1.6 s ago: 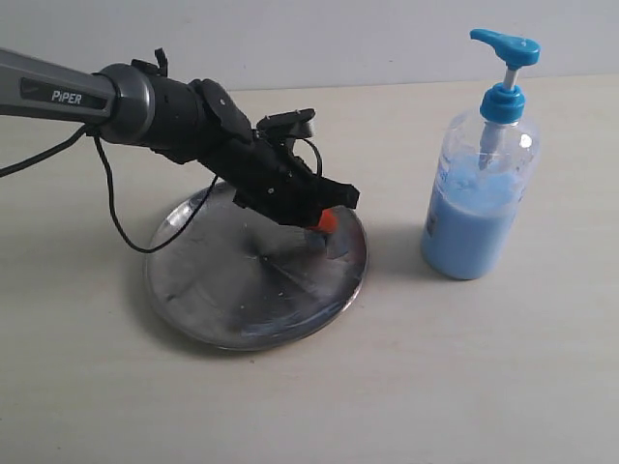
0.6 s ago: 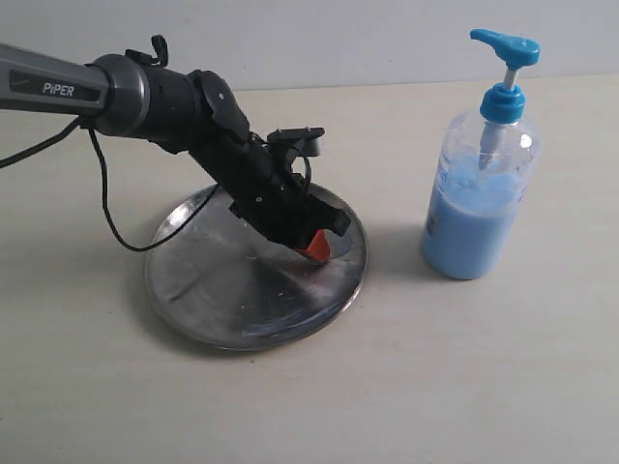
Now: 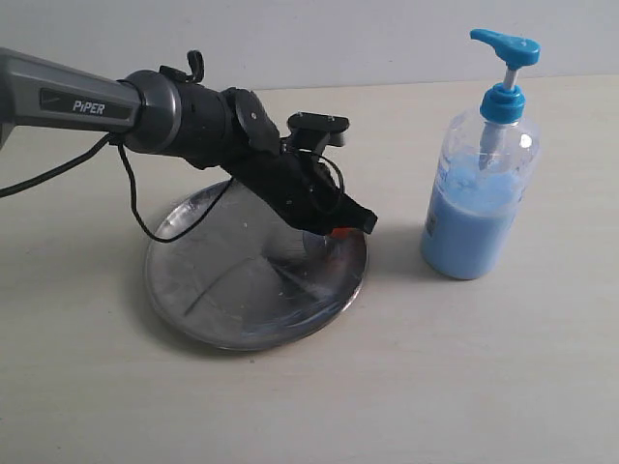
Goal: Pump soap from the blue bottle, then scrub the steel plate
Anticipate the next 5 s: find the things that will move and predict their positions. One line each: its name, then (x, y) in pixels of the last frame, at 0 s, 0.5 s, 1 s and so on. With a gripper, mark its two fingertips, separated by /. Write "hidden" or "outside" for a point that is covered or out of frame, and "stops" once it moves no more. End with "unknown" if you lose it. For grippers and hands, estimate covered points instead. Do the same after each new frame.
robot's left gripper: (353, 235)/(354, 236) (340, 251)/(340, 251) (340, 265)/(340, 265) (343, 232)/(343, 232) (316, 227)/(317, 228) (327, 255)/(327, 255) (341, 251)/(342, 251) (327, 235)/(328, 235) (335, 259)/(336, 259) (346, 247)/(346, 247) (320, 235)/(321, 236)

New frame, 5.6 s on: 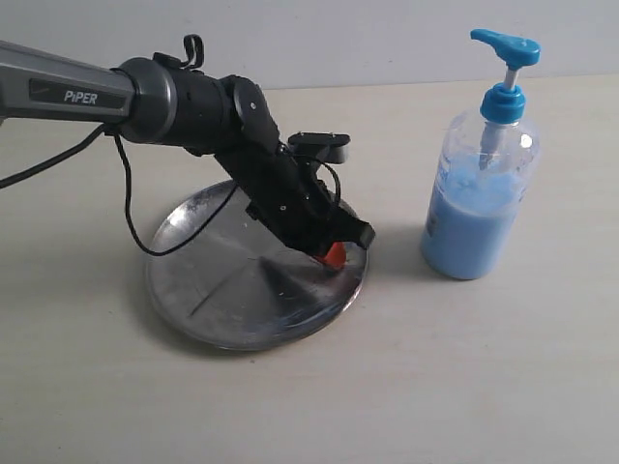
robot's left gripper: (340, 272)/(341, 272) (337, 239)/(338, 239) (329, 253)/(329, 253) (337, 245)/(338, 246) (335, 249)/(336, 250) (346, 247)/(347, 247) (327, 234)/(328, 234) (319, 254)/(320, 254) (330, 266)/(331, 267) (320, 246)/(321, 246) (312, 243)/(313, 243)

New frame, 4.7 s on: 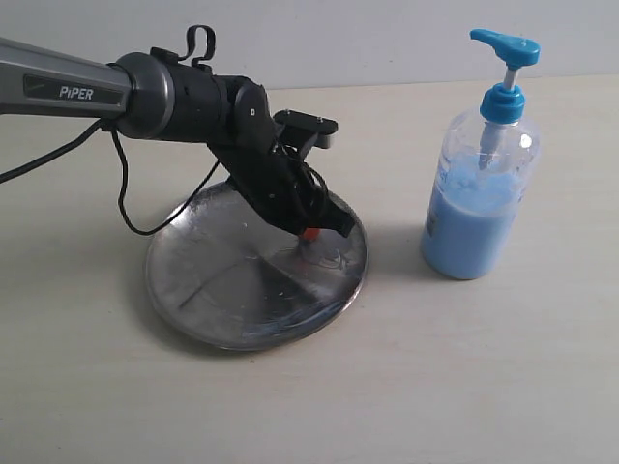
robot's left gripper: (316, 244)/(316, 244) (316, 247)/(317, 248) (350, 266)/(351, 266) (356, 254)/(356, 254) (327, 232)/(328, 232) (301, 245)/(302, 245) (315, 247)/(316, 247) (304, 247)/(304, 247) (340, 264)/(341, 265) (354, 246)/(354, 247) (332, 193)/(333, 193)

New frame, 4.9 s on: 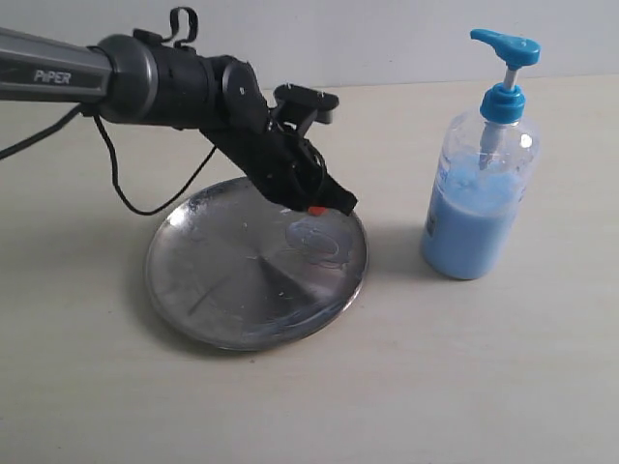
robot's left gripper: (331, 215)/(331, 215) (312, 158)/(313, 158) (268, 155)/(269, 156) (212, 144)/(213, 145) (56, 21)/(57, 21) outside outside outside outside outside outside

